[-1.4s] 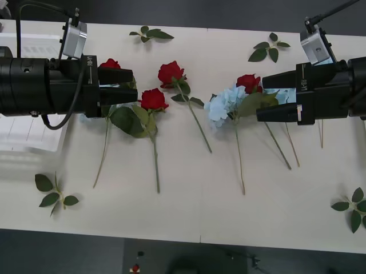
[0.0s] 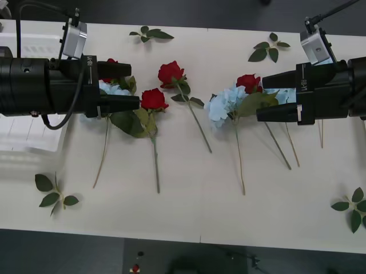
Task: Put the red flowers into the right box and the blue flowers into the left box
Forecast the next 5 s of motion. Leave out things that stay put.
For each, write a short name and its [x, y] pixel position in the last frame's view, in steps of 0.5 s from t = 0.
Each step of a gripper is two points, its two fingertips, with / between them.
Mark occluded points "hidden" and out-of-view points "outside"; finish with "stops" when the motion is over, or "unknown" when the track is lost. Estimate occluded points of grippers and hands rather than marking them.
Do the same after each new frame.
blue hydrangea: [110, 120] [110, 120] [110, 120] [110, 120] [110, 120] [110, 120] [108, 119] [109, 119] [110, 119] [109, 120] [92, 110]
blue hydrangea: [321, 86] [321, 86] [321, 86] [321, 86] [321, 86] [321, 86] [321, 86] [320, 85] [318, 85] [318, 85] [334, 67]
robot's left gripper: [137, 100]/[131, 71] [126, 103]/[119, 80] [89, 93]/[77, 87] [94, 113]/[76, 112] [119, 113]/[100, 124] [117, 109]/[96, 118] [105, 104]/[82, 109] [102, 108]/[77, 107] [120, 118]/[95, 113] [110, 123]/[103, 120] [94, 111]/[94, 110]
robot's right gripper: [257, 112]/[262, 84] [276, 114]/[284, 90] [299, 101]/[319, 96] [322, 86]/[347, 95] [327, 90]/[357, 98] [324, 101]/[355, 106] [312, 95]/[341, 101] [302, 97]/[330, 103] [314, 100]/[318, 100] [315, 100]/[316, 100] [326, 87]/[326, 87]

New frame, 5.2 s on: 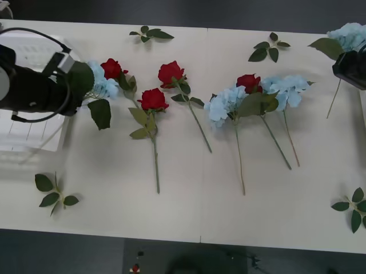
blue hydrangea: [82, 104] [41, 93] [1, 83] [22, 92] stops
blue hydrangea: [344, 55] [337, 53] [331, 51] [290, 53] [238, 44] [205, 39] [200, 39] [198, 38] [198, 37] [192, 36] [186, 36]
robot's left gripper: [78, 101]/[78, 101] [5, 64]/[5, 64] outside outside [99, 118]/[84, 107] [156, 143]/[147, 118] [185, 136]/[177, 115] [218, 116]/[202, 98] [241, 116]/[224, 97] [241, 114]/[240, 112] [236, 113]/[236, 113]
robot's right gripper: [340, 73]/[340, 73] [359, 63]/[359, 63] [327, 77]/[327, 77] [287, 79]/[287, 79] [233, 77]/[233, 77] [198, 68]/[198, 67] [198, 67]/[198, 67] [198, 66]/[198, 66] [198, 65]/[198, 65] [198, 64]/[198, 64] [196, 70]/[200, 59]

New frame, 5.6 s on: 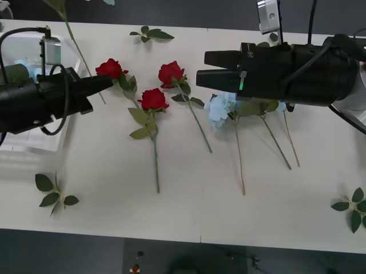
blue hydrangea: [71, 26] [33, 34] hidden hidden [23, 62] stops
blue hydrangea: [286, 105] [286, 105] [286, 105] [286, 104] [285, 104] [284, 95] [284, 94] [286, 74] [266, 68] [247, 62] [224, 55]
robot's left gripper: [110, 79]/[110, 79] [30, 89]/[30, 89] outside outside [36, 105]/[19, 100] [105, 103]/[82, 104] [132, 103]/[102, 106] [147, 106]/[118, 108] [148, 109]/[119, 112] [127, 107]/[98, 108] [97, 107]/[85, 108]
robot's right gripper: [196, 74]/[204, 57] [249, 73]/[260, 67] [274, 102]/[294, 112] [295, 95]/[322, 99] [278, 106]/[305, 107] [274, 107]/[302, 104] [282, 105]/[288, 105] [286, 86]/[286, 87] [269, 76]/[269, 76] [249, 73]/[249, 73] [219, 80]/[220, 79]

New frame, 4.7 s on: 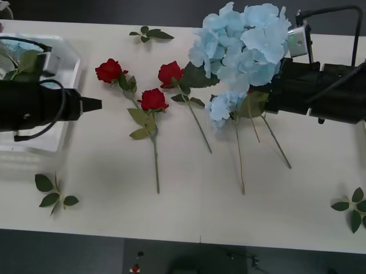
blue hydrangea: [239, 59] [215, 53] [201, 47] [198, 45] [197, 45] [197, 43] [198, 48] [98, 36] [24, 26] [2, 34] [7, 80]
robot's left gripper: [100, 104]/[74, 105] [122, 118]/[113, 108] [184, 140]/[175, 110] [222, 145]/[207, 114] [228, 135]/[217, 114] [222, 112]/[222, 112] [221, 111]/[221, 111] [137, 97]/[137, 96] [29, 78]/[29, 77] outside outside
robot's right gripper: [238, 77]/[239, 77] [212, 74]/[212, 74] [196, 68]/[196, 68] [196, 60]/[196, 60] [196, 60]/[196, 60] [196, 60]/[196, 60] [191, 65]/[200, 54] [211, 62]/[224, 49] [269, 85]/[282, 81] [280, 115]/[301, 112] [261, 125]/[284, 120]

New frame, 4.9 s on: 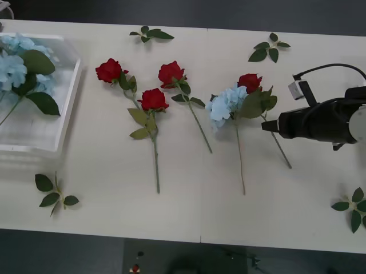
red rose: [150, 129] [150, 129] [150, 129] [150, 129] [150, 129] [150, 129] [150, 129] [152, 129] [158, 129] [156, 129] [151, 127]
robot's left gripper: outside [24, 110]/[8, 106] [98, 108]/[75, 107] [134, 106]/[108, 111] [144, 110]/[119, 114] [137, 113]/[119, 116] [147, 116]/[117, 119] [145, 133]/[116, 135] [161, 139]/[132, 140] [157, 135]/[128, 136] [147, 135]/[135, 135]
robot's right gripper: [263, 125]/[286, 120] [251, 121]/[275, 115] [254, 114]/[258, 113] [281, 105]/[281, 104] outside outside outside [360, 97]/outside [301, 113]/[325, 115] [253, 129]/[279, 127] [223, 127]/[251, 123]

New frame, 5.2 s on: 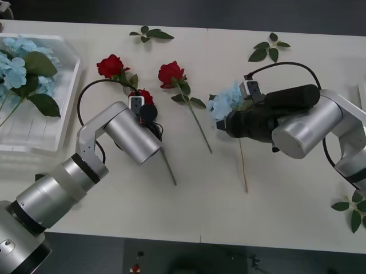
blue hydrangea: [237, 120] [237, 120] [237, 120] [238, 121] [240, 112] [243, 87] [234, 73] [211, 69] [197, 67] stops
red rose: [149, 127] [145, 126] [129, 140] stops
robot's left gripper: [148, 134]/[135, 135] [142, 132]/[142, 132] [111, 152]/[111, 152] [110, 164]/[104, 162] [124, 136]/[93, 133] [138, 120]/[108, 119] [154, 127]/[126, 124] [174, 130]/[147, 116] [218, 145]/[188, 118] [232, 138]/[202, 112] [218, 126]/[203, 114]
robot's right gripper: [219, 124]/[247, 122] [222, 124]/[250, 120] [225, 126]/[252, 123] [236, 124]/[240, 124] [236, 122]/[236, 122] [250, 88]/[250, 88] [239, 87]/[239, 87] [212, 81]/[212, 81] [196, 82]/[197, 82] stops

